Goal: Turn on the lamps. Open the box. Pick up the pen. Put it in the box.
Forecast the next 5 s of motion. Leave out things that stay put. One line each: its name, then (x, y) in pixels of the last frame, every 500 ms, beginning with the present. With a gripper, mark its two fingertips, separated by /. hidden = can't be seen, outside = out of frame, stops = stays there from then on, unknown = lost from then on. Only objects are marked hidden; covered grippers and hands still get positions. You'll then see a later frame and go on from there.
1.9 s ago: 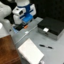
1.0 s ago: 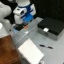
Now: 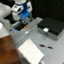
gripper: (22, 22)/(28, 17) (24, 23)/(29, 19) (25, 23)/(30, 19) (23, 24)/(28, 20) (21, 24)/(26, 20) (21, 24)/(25, 20) (22, 22)/(23, 22) (23, 24)/(23, 24) (24, 28)/(24, 28) (24, 30)/(24, 30) (25, 33)/(25, 33)

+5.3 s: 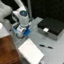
gripper: (25, 34)/(25, 34) (26, 34)/(26, 34) (26, 34)/(26, 34) (26, 32)/(26, 32) (25, 29)/(25, 29) (24, 26)/(24, 26) (24, 25)/(26, 24) (24, 26)/(28, 22) (26, 26)/(32, 21) (30, 26)/(36, 20) (34, 28)/(39, 22)

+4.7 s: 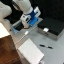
gripper: (32, 26)/(37, 21) (35, 29)/(39, 23) (38, 32)/(42, 25) (40, 32)/(44, 25) (42, 32)/(45, 25) (44, 33)/(47, 26) (44, 34)/(47, 26) (44, 33)/(46, 26) (44, 32)/(46, 25) (45, 32)/(47, 25) (45, 31)/(47, 26)

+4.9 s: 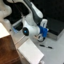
black box lid: (52, 24) (52, 24) (52, 24) (53, 23) (53, 21) (54, 18) (55, 15) (56, 14) (57, 13) (58, 13) (58, 12)
gripper: (45, 31)/(47, 26) (46, 29)/(46, 28) (46, 29)/(46, 28) (46, 27)/(46, 26) (47, 23)/(48, 22) (50, 17)/(50, 16) (52, 14)/(52, 12) (53, 11)/(53, 10) (55, 9)/(55, 8) (57, 7)/(58, 6) (59, 10)/(62, 3)

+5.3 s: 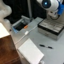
gripper: (59, 11)/(62, 2) (59, 9)/(63, 1) (59, 9)/(63, 0) (58, 7)/outside (53, 11)/(58, 2) (49, 17)/(54, 9) (46, 24)/(50, 17) (46, 29)/(50, 23) (45, 33)/(49, 27) (45, 35)/(47, 29) (46, 36)/(46, 30)

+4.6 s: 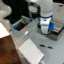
gripper: (46, 35)/(47, 29) (46, 36)/(46, 30) (48, 38)/(46, 32) (48, 40)/(45, 34) (48, 41)/(44, 36) (48, 45)/(45, 39) (48, 48)/(44, 42) (47, 49)/(44, 42) (47, 50)/(45, 43) (48, 50)/(45, 43) (47, 49)/(46, 45)

